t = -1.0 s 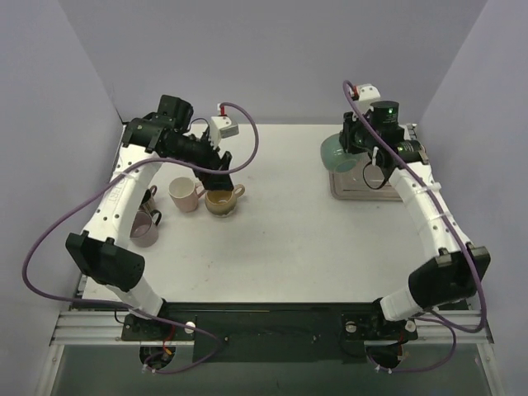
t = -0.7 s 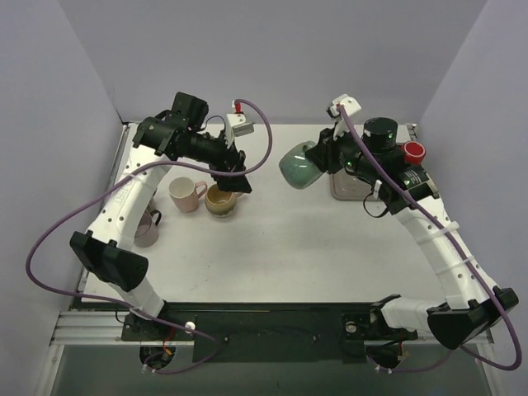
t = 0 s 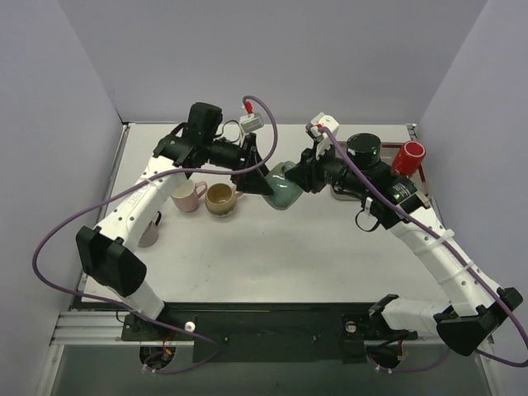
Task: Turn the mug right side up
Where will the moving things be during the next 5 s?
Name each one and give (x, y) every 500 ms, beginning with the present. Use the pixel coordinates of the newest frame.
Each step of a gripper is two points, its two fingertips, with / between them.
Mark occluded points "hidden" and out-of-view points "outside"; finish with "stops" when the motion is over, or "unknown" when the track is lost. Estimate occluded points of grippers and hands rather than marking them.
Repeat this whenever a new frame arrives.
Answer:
green mug: (282, 186) (271, 189) (248, 203) (171, 225) (174, 225) stops
red mug: (407, 162) (407, 162) (407, 162) (407, 162) (407, 162) (407, 162) (405, 163) (399, 169) (387, 173) (379, 170) (376, 172)
robot's left gripper: (273, 180)/(275, 193) (280, 191)/(280, 191) (257, 210)/(258, 211) (184, 232)/(186, 234) (188, 231)/(191, 232) (180, 220)/(191, 225) (175, 216)/(186, 221) (170, 207)/(181, 212) (167, 205)/(178, 210) stops
robot's right gripper: (286, 173)/(288, 171) (285, 174)/(288, 171) (289, 188)/(304, 179) (355, 150)/(378, 153) (401, 127)/(421, 132) (408, 136)/(427, 142) (404, 142)/(414, 146) (390, 150)/(399, 153) (372, 165)/(385, 169) (361, 134)/(386, 127) (352, 161)/(360, 149)

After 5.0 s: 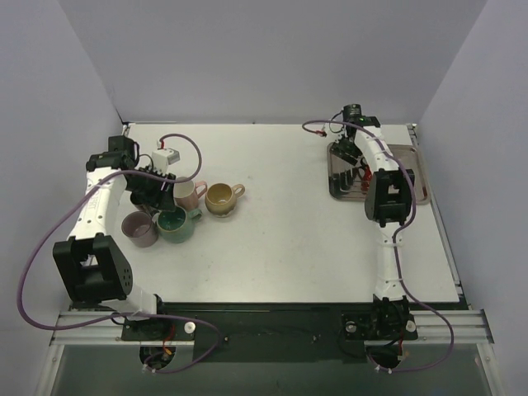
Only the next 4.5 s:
red mug: (376, 172) (376, 172) (369, 160) (324, 149) (267, 175) (248, 193) (234, 219) (223, 233) stops
robot's left gripper: (164, 204)/(176, 210) (165, 204)/(176, 209) (166, 195)/(177, 201) (210, 169)/(219, 186) (241, 176)/(244, 197) (250, 194)/(250, 196) (225, 248)/(227, 250) (225, 240)/(233, 253) (187, 178)/(210, 195) (148, 213)/(177, 213)
robot's right gripper: (352, 161)/(360, 149) (365, 164)/(369, 158) (366, 149)/(367, 148) (330, 115)/(331, 114) (261, 161)/(262, 160) (255, 162)/(267, 154) (319, 188)/(350, 185) (344, 196)/(375, 198) (357, 212)/(386, 217) (361, 218)/(389, 225)

